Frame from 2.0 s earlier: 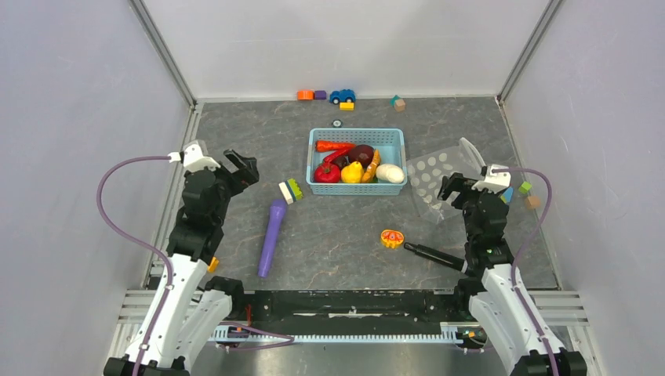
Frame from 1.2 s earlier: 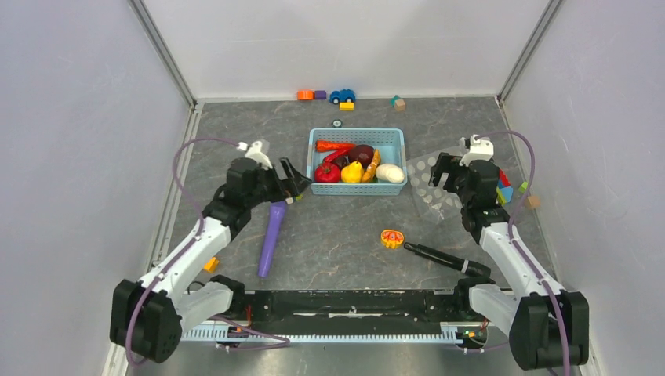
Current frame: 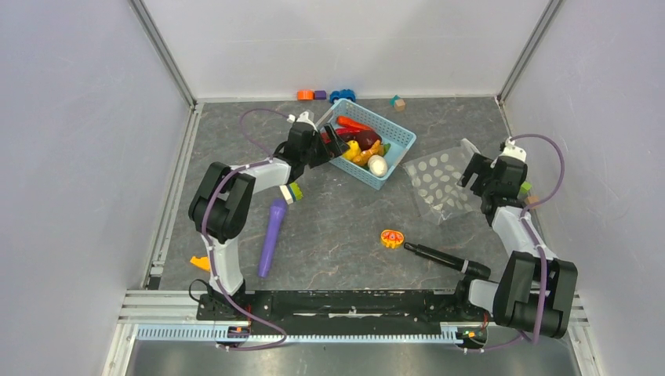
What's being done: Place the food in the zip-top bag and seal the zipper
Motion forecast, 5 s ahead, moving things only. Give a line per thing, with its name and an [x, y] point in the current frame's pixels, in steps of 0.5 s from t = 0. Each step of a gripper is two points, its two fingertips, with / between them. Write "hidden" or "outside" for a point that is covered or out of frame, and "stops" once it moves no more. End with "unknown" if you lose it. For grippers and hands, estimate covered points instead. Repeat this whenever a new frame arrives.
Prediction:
clear dotted zip-top bag: [445, 182] [445, 182] [445, 181] [448, 179] [448, 176] [448, 176] [448, 174] [447, 158] [391, 166] [349, 195] [337, 197]
robot's left gripper: [329, 156]/[349, 147] [321, 146]/[343, 139] [301, 166]/[325, 162] [287, 182]/[312, 181] [285, 181]/[311, 181] [285, 181]/[310, 180] [283, 181]/[309, 180] [284, 181]/[310, 180] [287, 181]/[312, 183] [294, 184]/[316, 189] [318, 201]/[339, 209]
robot's right gripper: [463, 175]/[491, 186] [459, 187]/[488, 195] [459, 188]/[488, 194] [460, 160]/[485, 162] [458, 161]/[483, 161] [458, 161]/[482, 160] [466, 162]/[466, 162] [461, 138]/[461, 138] [402, 147]/[402, 147] [363, 178]/[363, 178] [351, 185]/[351, 185]

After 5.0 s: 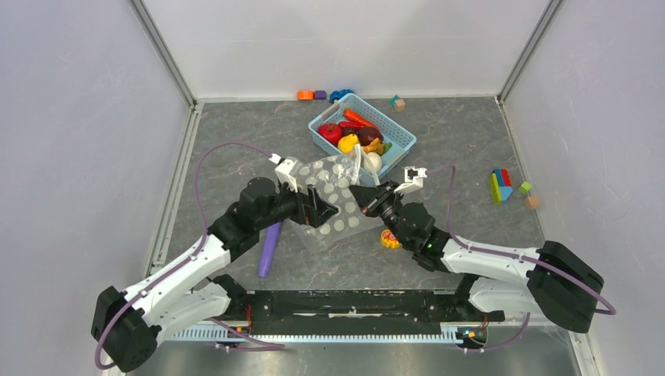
clear dotted zip-top bag: [337, 197] [339, 197] [343, 195] [335, 198] [318, 195] [301, 194] [302, 195] [304, 195] stops
robot's left gripper: [316, 201]/[337, 209] [334, 207]/[355, 219] [350, 205]/[353, 206] [343, 204]/[343, 204] [319, 205]/[319, 205] [306, 205]/[306, 205] [307, 206]/[307, 206] [309, 206]/[309, 206] stops
robot's right gripper: [351, 185]/[351, 185] [349, 186]/[350, 186] [348, 187]/[349, 187] [347, 184]/[363, 189] [371, 153]/[401, 152] [360, 153]/[386, 146] [358, 169]/[381, 160] [366, 168]/[382, 163] [367, 166]/[385, 162] [368, 159]/[387, 157] [372, 162]/[383, 161]

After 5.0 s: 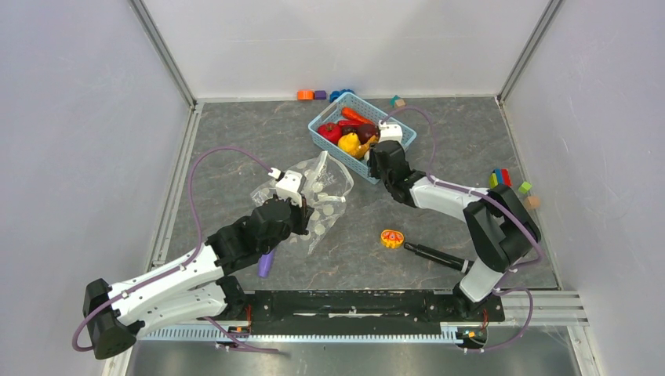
clear dotted zip-top bag: [308, 196] [311, 197] [312, 198] [312, 200] [331, 216] [340, 236] [334, 252] [332, 260] [332, 262] [332, 252] [332, 241]
white radish with green leaves: [373, 159] [382, 160] [381, 169] [375, 184] [362, 211] [356, 217] [352, 227] [356, 240] [352, 237] [348, 228] [346, 230]
robot's left gripper: [313, 207]/[313, 207] [316, 207]/[316, 207] [317, 208]/[317, 208] [317, 210]/[317, 210] [328, 220]/[328, 220] [339, 237]/[339, 237] [343, 244]/[343, 244] [341, 252]/[341, 252] [343, 258]/[343, 258] [346, 254]/[346, 254] [344, 236]/[344, 236]
robot's right gripper: [373, 161]/[383, 160] [383, 161]/[395, 159] [391, 171]/[404, 167] [392, 197]/[402, 188] [380, 220]/[386, 208] [369, 222]/[374, 211] [365, 232]/[368, 221] [371, 247]/[372, 235] [365, 237]/[368, 226] [353, 229]/[359, 219] [350, 232]/[365, 211]

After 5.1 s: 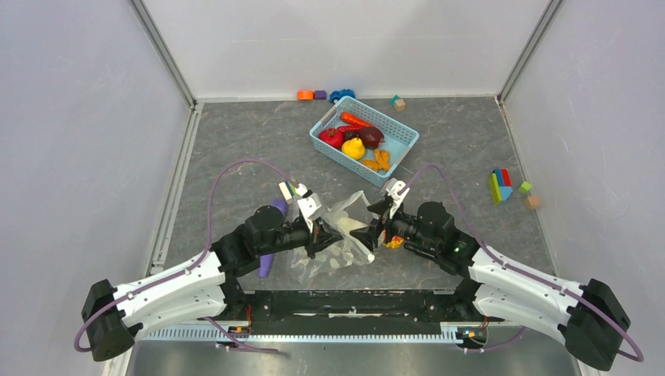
clear dotted zip-top bag: [332, 240] [334, 250] [336, 254] [337, 256] [351, 227] [359, 214] [343, 212] [336, 197] [332, 189] [325, 180] [319, 172]
white radish with green leaves: [346, 231] [344, 239] [347, 245] [349, 249] [351, 238] [359, 226] [342, 227] [335, 209] [325, 203] [317, 194] [314, 187]
robot's left gripper: [344, 235]/[344, 235] [345, 237]/[345, 237] [347, 245]/[347, 245] [348, 247]/[348, 247] [339, 234]/[349, 254] [320, 204]/[345, 216] [313, 197]/[344, 198] [307, 197]/[311, 197] [304, 190]/[304, 190] [309, 178]/[309, 178] [301, 171]/[301, 171]
robot's right gripper: [350, 232]/[365, 209] [361, 210]/[386, 194] [360, 215]/[380, 202] [351, 221]/[355, 215] [365, 199]/[365, 199] [372, 181]/[372, 181] [356, 177]/[356, 177] [361, 164]/[361, 164] [349, 166]/[355, 162] [349, 155]/[369, 136] [366, 125]/[392, 119]

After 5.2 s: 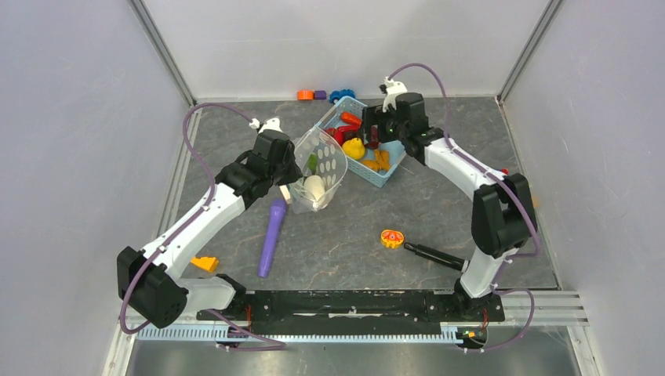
clear dotted zip-top bag: [317, 169] [316, 171] [316, 173] [316, 174] [316, 175] [319, 176] [320, 178] [322, 179] stops
white radish with green leaves: [314, 185] [315, 188] [316, 190] [316, 190] [316, 190] [317, 191] [318, 193] [321, 191] [327, 187] [331, 192] [331, 201]
yellow pear: [353, 149] [353, 149] [352, 149] [355, 149] [364, 130] [344, 149] [324, 173] [329, 175] [337, 170] [337, 172] [330, 174]
robot's left gripper: [299, 170]/[299, 170] [297, 174]/[297, 174] [298, 176]/[298, 176] [298, 177]/[298, 177] [300, 177]/[300, 177] [303, 178]/[303, 178] [307, 180]/[307, 180] [310, 182]/[310, 182] [310, 175]/[310, 175] [308, 176]/[308, 176] [309, 180]/[309, 180]
robot's right gripper: [358, 132]/[383, 127] [345, 140]/[367, 134] [348, 140]/[356, 138] [354, 137]/[358, 136] [373, 117]/[378, 115] [351, 135]/[354, 130] [324, 168]/[326, 164] [324, 168]/[328, 164] [340, 156]/[345, 153] [327, 168]/[344, 153] [314, 179]/[333, 149]

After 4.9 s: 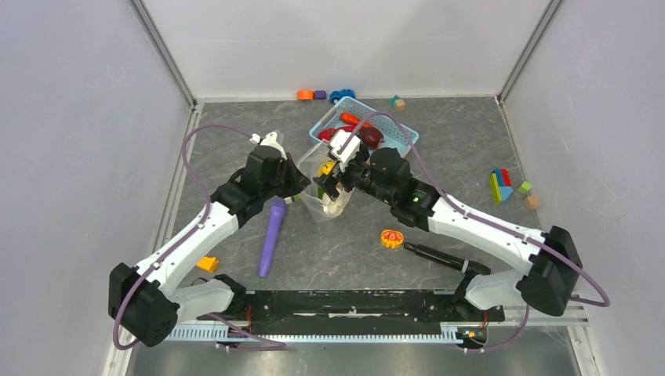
white radish with green leaves: [331, 200] [330, 204] [331, 203] [331, 203] [331, 203] [318, 205] stops
yellow pear: [330, 173] [330, 177] [330, 177] [331, 178] [331, 178] [320, 180] [319, 180] [318, 180] stops
dark red fruit: [370, 137] [370, 137] [370, 137] [370, 137] [370, 137] [370, 137] [370, 138] [370, 134] [371, 127] [373, 115] [355, 115]
robot's right gripper: [314, 177]/[334, 149] [316, 188]/[331, 154] [322, 181]/[337, 147] [353, 128]/[378, 108] [363, 121]/[387, 113] [361, 122]/[385, 118] [361, 127]/[386, 123] [360, 138]/[381, 134] [364, 141]/[384, 136] [366, 117]/[388, 111] [350, 119]/[367, 102]

